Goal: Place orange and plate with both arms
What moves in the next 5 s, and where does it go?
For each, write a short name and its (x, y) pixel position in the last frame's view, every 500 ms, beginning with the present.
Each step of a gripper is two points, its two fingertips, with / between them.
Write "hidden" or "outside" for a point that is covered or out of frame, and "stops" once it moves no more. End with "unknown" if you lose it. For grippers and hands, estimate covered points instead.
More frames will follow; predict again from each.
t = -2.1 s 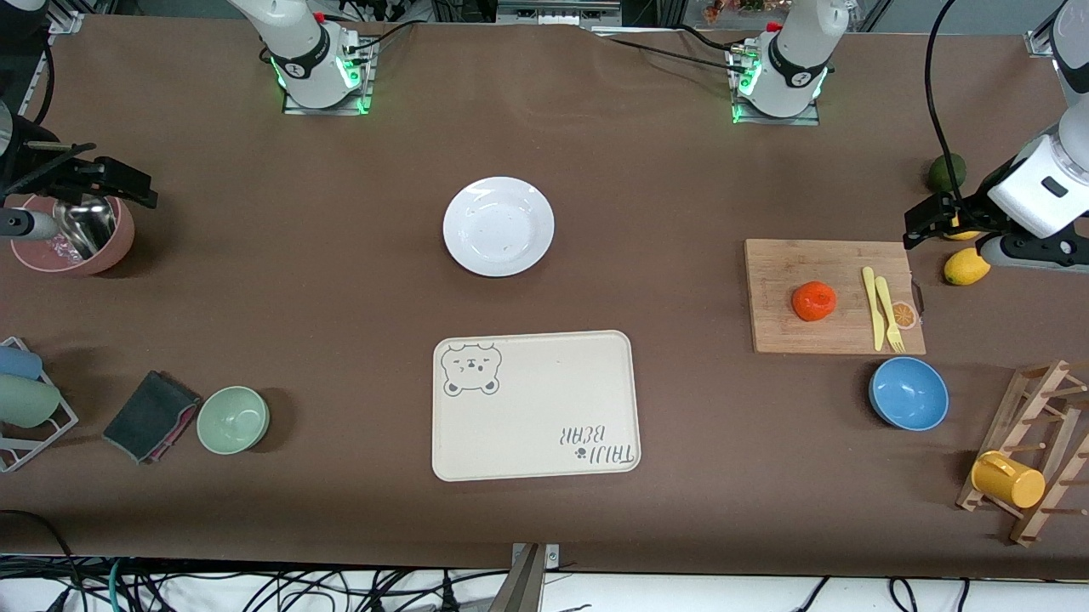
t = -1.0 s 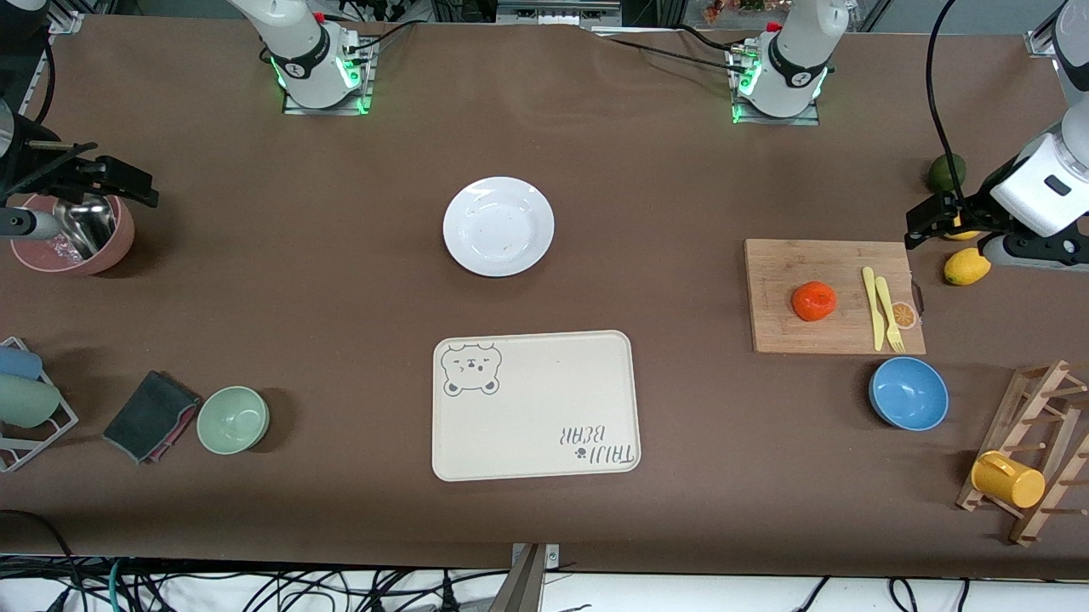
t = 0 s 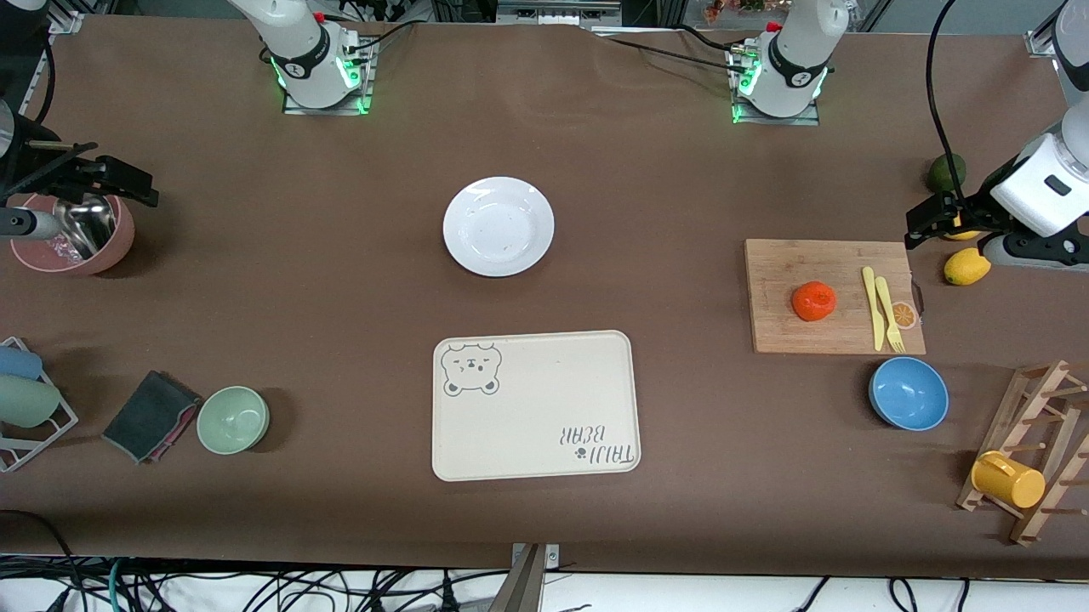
robot's left gripper: (910, 242)/(977, 248) (910, 242)/(977, 248) (901, 252)/(965, 257) (869, 275)/(928, 280) (841, 294)/(893, 299) (807, 309)/(854, 313) (796, 303)/(840, 306) (789, 305)/(823, 306) (693, 300)/(727, 295) (555, 265)/(586, 251) (487, 221)/(517, 207)

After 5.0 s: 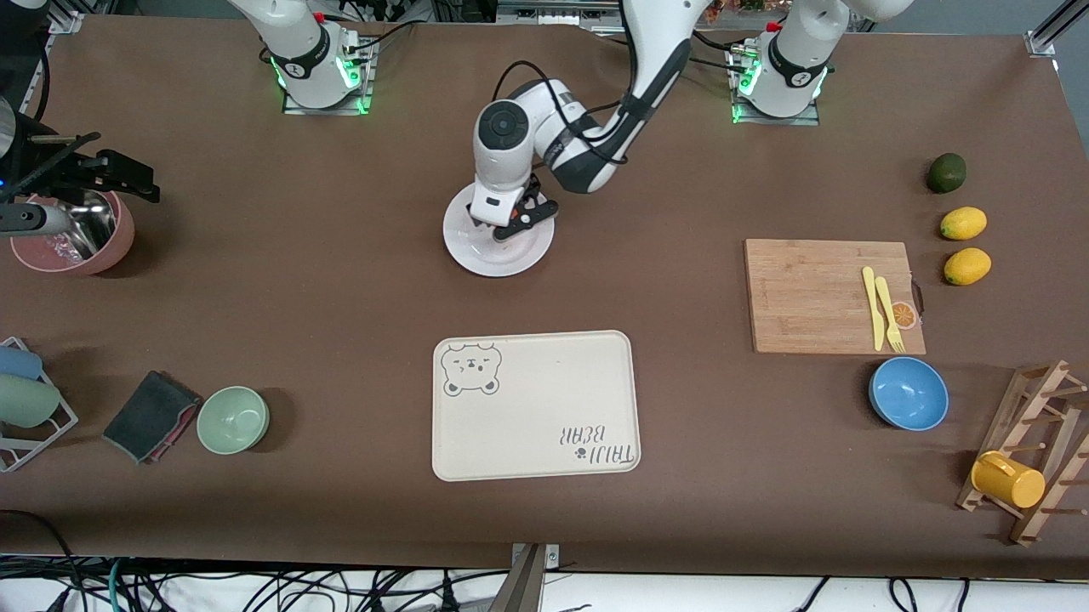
robot's left gripper: (486, 221)/(516, 206) (480, 235)/(508, 220) (479, 246)/(516, 225) (571, 291)/(609, 264) (709, 332)/(752, 311) (832, 320)/(882, 311) (889, 299)/(949, 292) (938, 275)/(1003, 267) (920, 210)/(986, 210) (935, 193)/(1004, 199) (942, 190)/(1012, 196)
robot's right gripper: (86, 199)/(154, 196) (85, 199)/(154, 196) (85, 199)/(153, 196) (83, 200)/(150, 198) (110, 208)/(174, 202) (161, 228)/(220, 217) (249, 249)/(294, 241) (347, 257)/(382, 248) (397, 250)/(423, 236) (435, 240)/(460, 226) (444, 241)/(464, 231)

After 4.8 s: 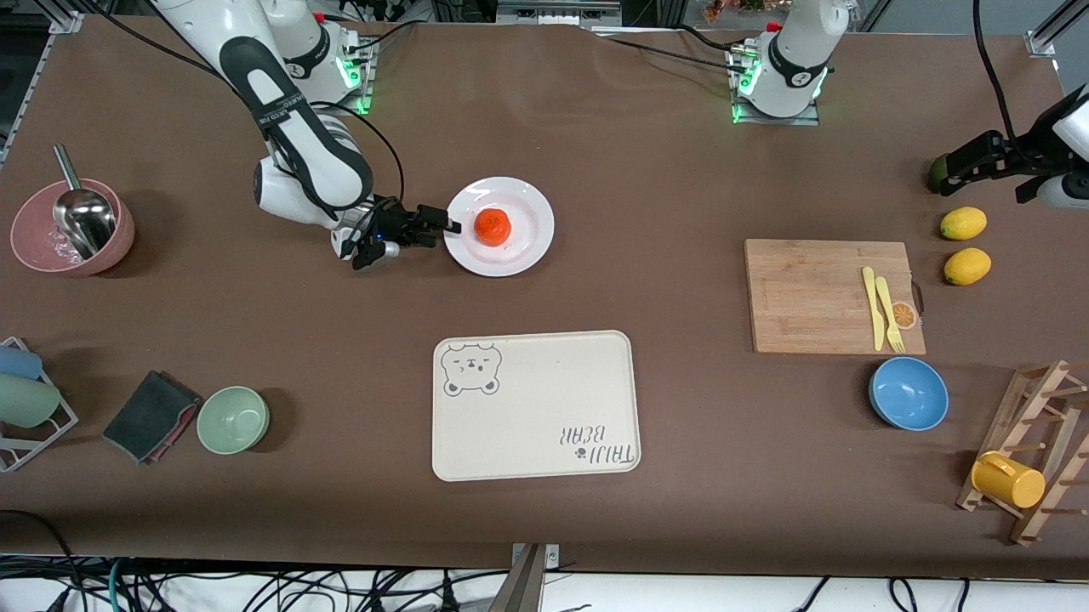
orange: (492, 226) (493, 226) (495, 226) (500, 226) (506, 250) (512, 295) (519, 339) (513, 360) (502, 373) stops
white plate: (499, 226) (500, 226) (502, 226) (505, 226) (510, 250) (517, 294) (523, 338) (517, 358) (507, 371) stops
robot's left gripper: (945, 189)/(1015, 195) (939, 192)/(1009, 199) (933, 196)/(1002, 203) (932, 197)/(1000, 205) stops
robot's right gripper: (436, 241)/(460, 229) (451, 240)/(467, 232) (458, 238)/(464, 235) (463, 236)/(464, 235) (463, 236)/(464, 235) (466, 259)/(467, 258) (478, 328)/(478, 328) (454, 374)/(455, 374) (456, 372)/(462, 372) (420, 382)/(444, 368) (328, 334)/(358, 307)

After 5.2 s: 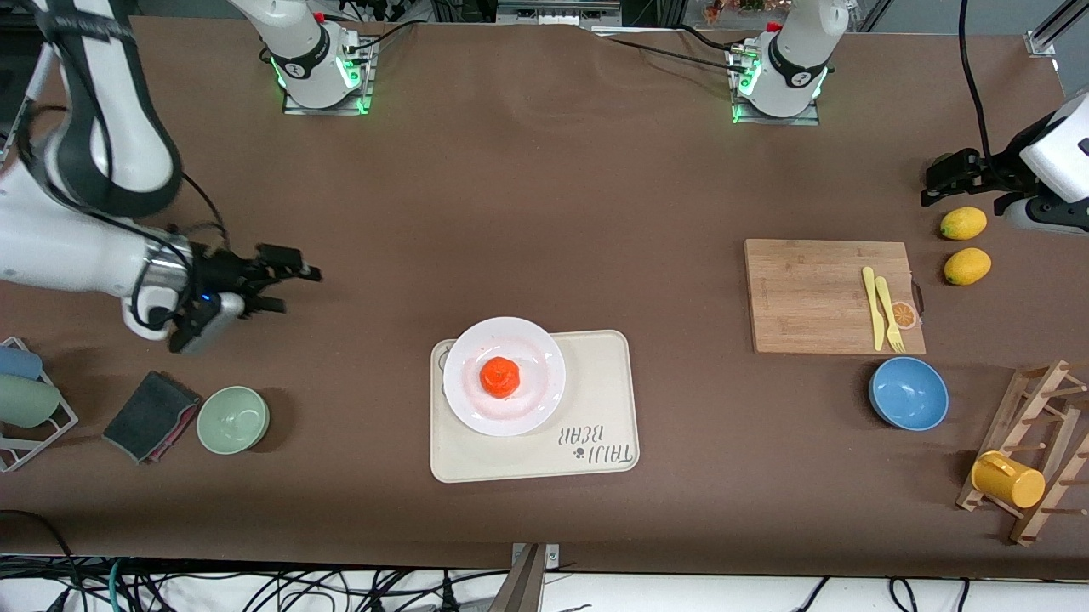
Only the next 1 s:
robot's right gripper: (282, 304)/(315, 275) (172, 240)/(225, 218) (102, 200)/(170, 188)

